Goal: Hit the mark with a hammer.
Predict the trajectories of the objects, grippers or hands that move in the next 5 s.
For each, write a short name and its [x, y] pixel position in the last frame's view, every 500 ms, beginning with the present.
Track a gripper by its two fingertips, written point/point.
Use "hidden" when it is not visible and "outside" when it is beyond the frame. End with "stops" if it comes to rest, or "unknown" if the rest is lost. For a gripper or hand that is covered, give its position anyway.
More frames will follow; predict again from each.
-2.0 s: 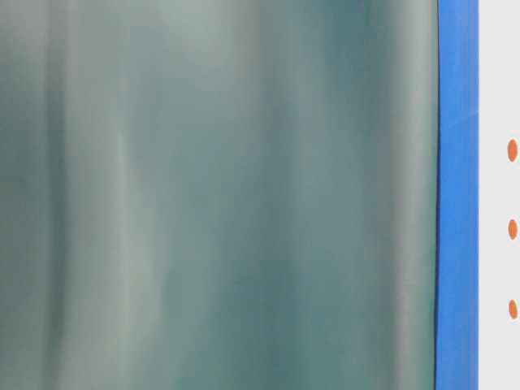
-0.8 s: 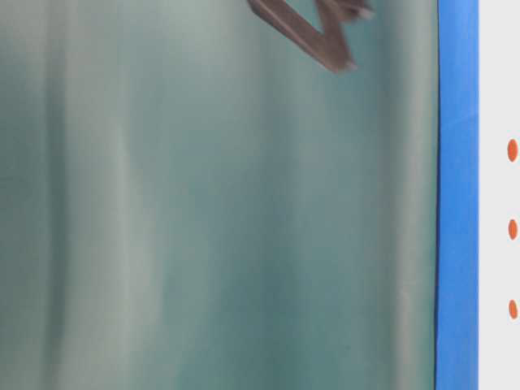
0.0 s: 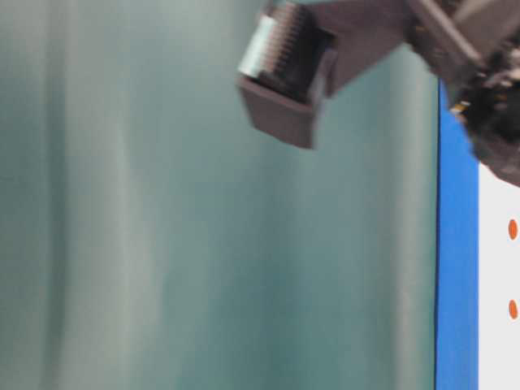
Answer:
wooden mallet: hidden hidden hidden hidden hidden [352, 272] [309, 275] [280, 279] [272, 280] [268, 280] [267, 280]
right gripper: [518, 244]/[518, 227] [518, 220]/[518, 215] [518, 221]/[518, 218] [507, 222]/[509, 218] [434, 215]/[445, 213] [361, 208]/[382, 208] [298, 218]/[328, 217] [261, 229]/[296, 225] [251, 232]/[288, 228] [248, 234]/[284, 229] [247, 234]/[284, 229]

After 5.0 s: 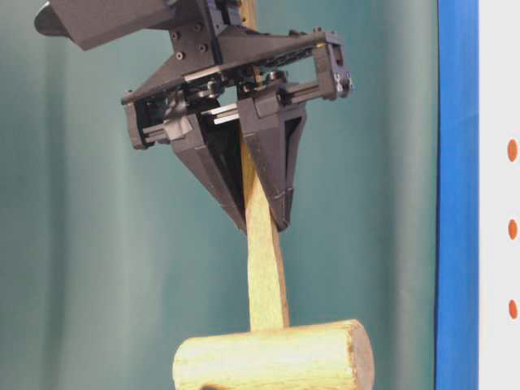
wooden mallet: [267, 280] [275, 280] [282, 279] [301, 284] [317, 286] [324, 283] [330, 277] [327, 261] [325, 245] [319, 224] [305, 198]
right gripper: [247, 234]/[284, 229] [253, 231]/[289, 227] [260, 230]/[296, 224] [259, 224]/[314, 207] [279, 218]/[341, 197] [319, 213]/[371, 200] [350, 205]/[393, 198] [347, 181]/[382, 177] [344, 156]/[371, 156] [339, 130]/[359, 132] [331, 110]/[349, 111]
left gripper: [207, 387]/[252, 378] [222, 309]/[258, 302] [236, 301]/[261, 297] [256, 302]/[274, 300] [274, 307]/[284, 302] [287, 311]/[286, 302] [295, 317]/[288, 307] [283, 329]/[282, 333] [271, 341]/[277, 359] [262, 350]/[273, 380] outside

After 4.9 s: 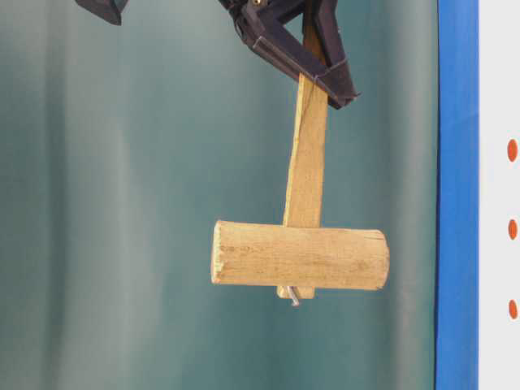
wooden mallet: [304, 191] [312, 228] [323, 244] [445, 239] [362, 189] [346, 162] [415, 161] [346, 133] [405, 103] [429, 97] [402, 125]
right gripper: [329, 102]/[348, 103] [337, 147]/[354, 148] [348, 161]/[364, 163] [484, 157]/[501, 160] [395, 107]/[411, 109] [375, 78]/[391, 80] [450, 75]/[466, 77] [374, 55]/[390, 56] [437, 20]/[453, 21] [462, 10]/[478, 10] [430, 35]/[447, 36]

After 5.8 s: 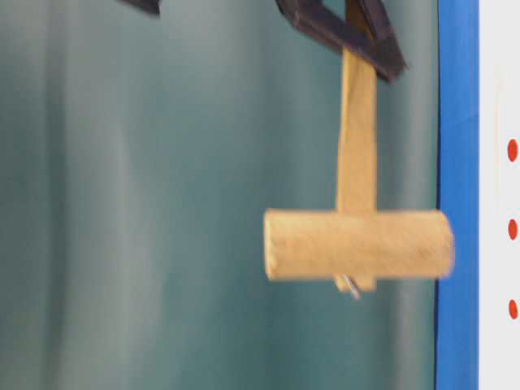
wooden mallet: [357, 171] [358, 264] [357, 280] [357, 280] [359, 280] [362, 282] [365, 285] [367, 287] [368, 291] [368, 295] [367, 299]
right gripper: [380, 75]/[398, 77] [385, 171]/[404, 174] [385, 189]/[404, 191] [385, 189]/[404, 192] [386, 189]/[405, 191] [381, 187]/[401, 188] [366, 183]/[392, 182] [351, 178]/[383, 177] [356, 185]/[388, 182] [371, 196]/[401, 194] [385, 208]/[413, 205]
left gripper: outside outside outside outside [312, 328]/[309, 315] [316, 328]/[319, 320] [311, 327]/[323, 323] [306, 325]/[328, 326] [305, 326]/[329, 331] [306, 326]/[328, 337] [307, 327]/[327, 343]

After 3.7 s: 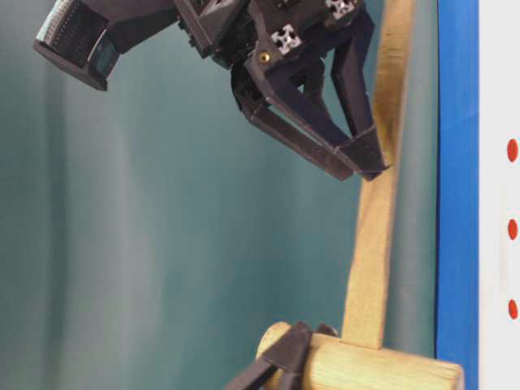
wooden mallet: [368, 288] [368, 293] [368, 297] [367, 301] [370, 299] [386, 254] [384, 208] [389, 197] [467, 219] [509, 311] hidden
right gripper: [346, 177]/[379, 175] [361, 189]/[392, 186] [375, 200]/[405, 197] [390, 211]/[418, 209] [390, 211]/[417, 209] [382, 150]/[406, 150] [376, 100]/[400, 97] [381, 87]/[404, 85] [449, 63]/[480, 60] [503, 125]/[513, 121] [518, 206]/[518, 202]
left gripper: [305, 325]/[329, 327] [305, 326]/[328, 333] [306, 327]/[327, 339] [307, 327]/[327, 345] [295, 323]/[325, 349] [269, 362]/[325, 374] outside outside outside outside outside

